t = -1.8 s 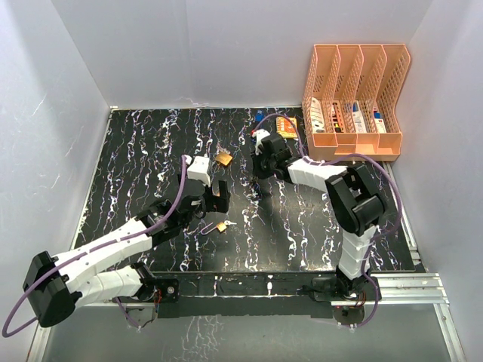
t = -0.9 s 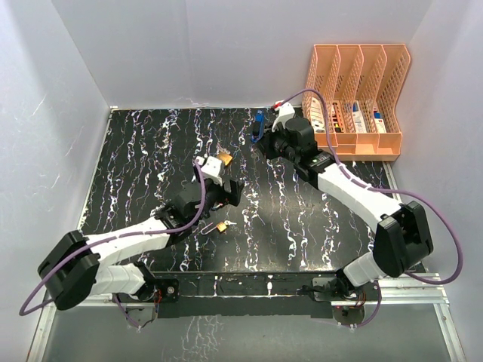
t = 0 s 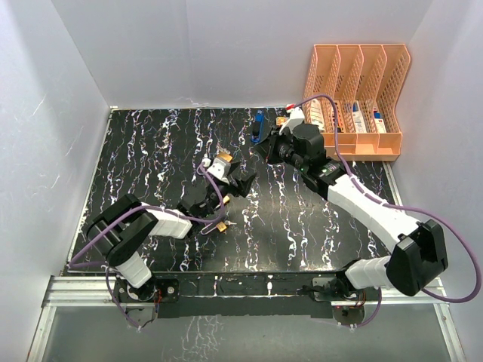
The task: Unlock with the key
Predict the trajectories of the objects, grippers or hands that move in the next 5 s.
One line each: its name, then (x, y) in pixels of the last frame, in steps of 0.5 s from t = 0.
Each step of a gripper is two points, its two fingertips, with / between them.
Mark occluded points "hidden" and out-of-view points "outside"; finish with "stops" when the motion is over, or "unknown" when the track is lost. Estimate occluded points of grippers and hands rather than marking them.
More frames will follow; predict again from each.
robot's left gripper: (240, 162)/(256, 172) (247, 161)/(259, 169) (252, 162)/(258, 166) (254, 164)/(255, 165) (253, 169)/(254, 169) (254, 168)/(255, 168) (244, 165)/(246, 166) stops
robot's right gripper: (254, 146)/(256, 146) (255, 148)/(257, 147) (255, 148)/(256, 147) (256, 149)/(257, 149) (258, 149)/(259, 149) (261, 151)/(262, 151) (265, 149)/(275, 150) (256, 148)/(267, 151) (250, 153)/(258, 156) (249, 153)/(253, 155) (250, 154)/(251, 154)

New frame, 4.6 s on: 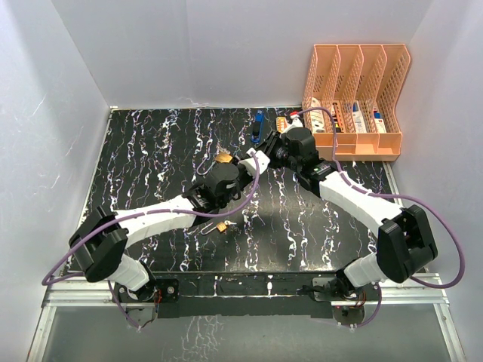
brass padlock: hidden hidden (219, 201) (219, 201) (219, 201) (220, 200) (222, 199) (224, 198) (229, 190) (235, 180) (240, 178)
small key: hidden hidden (270, 167) (270, 168) (270, 169) (270, 170) (270, 170) (269, 170) (266, 171) (263, 169) (253, 175)
robot's left gripper: (247, 162)/(248, 163) (246, 163)/(249, 165) (223, 157)/(245, 171) (208, 165)/(233, 177) (208, 192)/(230, 204) (210, 196)/(231, 208) (213, 195)/(230, 205) (218, 198)/(226, 203) (222, 189)/(231, 195) (233, 176)/(242, 184) (239, 174)/(246, 184)
robot's right gripper: (249, 153)/(252, 154) (251, 155)/(252, 155) (264, 157)/(265, 157) (269, 164)/(270, 164) (269, 163)/(269, 163) (268, 163)/(269, 163) (268, 164)/(269, 164) (268, 164)/(269, 164) (265, 165)/(266, 165) (264, 161)/(265, 161) (254, 167)/(255, 167)

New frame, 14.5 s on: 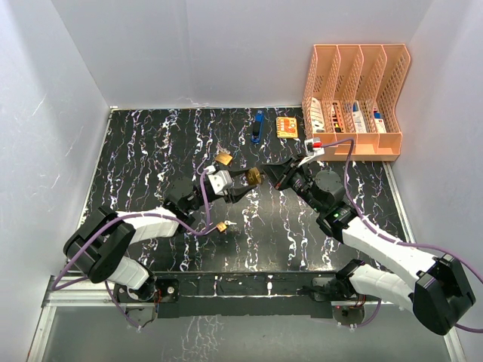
brass padlock: (251, 177) (252, 175) (253, 173) (254, 172) (254, 172) (252, 174) (249, 179) (248, 185) (246, 189) stops
small key: (262, 172) (263, 170) (263, 167) (262, 166) (261, 165) (259, 168) (255, 173) (254, 180) (251, 183) stops
robot's left gripper: (251, 171)/(257, 184) (252, 168)/(258, 180) (251, 166)/(258, 177) (252, 166)/(260, 177) (253, 166)/(261, 177) (251, 167)/(258, 177) (249, 175)/(256, 185) (247, 181)/(255, 191) (246, 186)/(253, 194) stops
robot's right gripper: (261, 164)/(262, 164) (261, 160)/(262, 160) (261, 159)/(262, 159) (260, 159)/(261, 159) (258, 159)/(259, 159) (256, 159)/(257, 158) (252, 167)/(253, 167) (250, 172)/(251, 172) (248, 176)/(249, 176) (248, 177)/(249, 176) (248, 180)/(250, 180)

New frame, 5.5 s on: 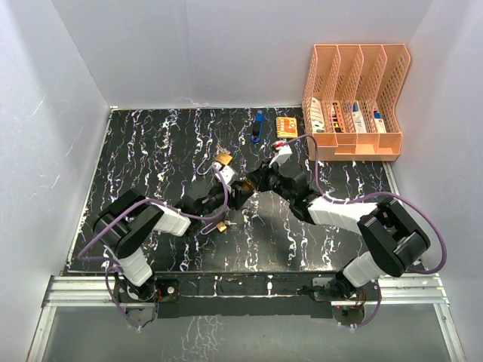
brass padlock: (245, 186) (245, 183) (245, 180) (242, 173) (241, 164) (244, 157) (244, 154) (245, 155) (244, 157) (243, 158) hidden
small key: (251, 181) (249, 178) (248, 176) (246, 171) (246, 163) (250, 157) (251, 153) (253, 155) (252, 157) (250, 158) hidden
robot's left gripper: (244, 182)/(252, 190) (241, 178)/(250, 185) (239, 177)/(249, 182) (231, 170)/(242, 174) (234, 158)/(246, 159) (240, 161)/(251, 161) (242, 158)/(253, 157) (242, 161)/(252, 160) (244, 161)/(253, 160) (243, 160)/(253, 159) (224, 164)/(235, 163)
robot's right gripper: (247, 175)/(248, 175) (245, 171)/(246, 171) (245, 169)/(246, 169) (259, 158)/(265, 159) (258, 173)/(277, 175) (246, 175)/(263, 176) (245, 174)/(262, 177) (250, 170)/(266, 174) (247, 165)/(264, 170) (246, 167)/(264, 172) (264, 157)/(286, 160)

